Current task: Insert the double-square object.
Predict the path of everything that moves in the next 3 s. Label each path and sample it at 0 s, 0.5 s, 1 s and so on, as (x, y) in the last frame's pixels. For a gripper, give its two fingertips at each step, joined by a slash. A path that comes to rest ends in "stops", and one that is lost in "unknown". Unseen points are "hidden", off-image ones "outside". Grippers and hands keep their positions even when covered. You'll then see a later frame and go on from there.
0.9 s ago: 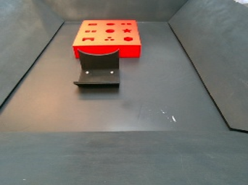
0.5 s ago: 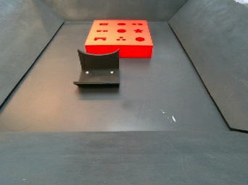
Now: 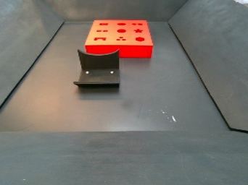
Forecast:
red double-square peg: hidden (122, 0) (113, 4) (104, 8) (97, 12) (98, 14) (100, 16)
robot gripper: outside outside outside outside (88, 8)/(102, 8) (90, 11)/(105, 11) (93, 13)/(106, 13)

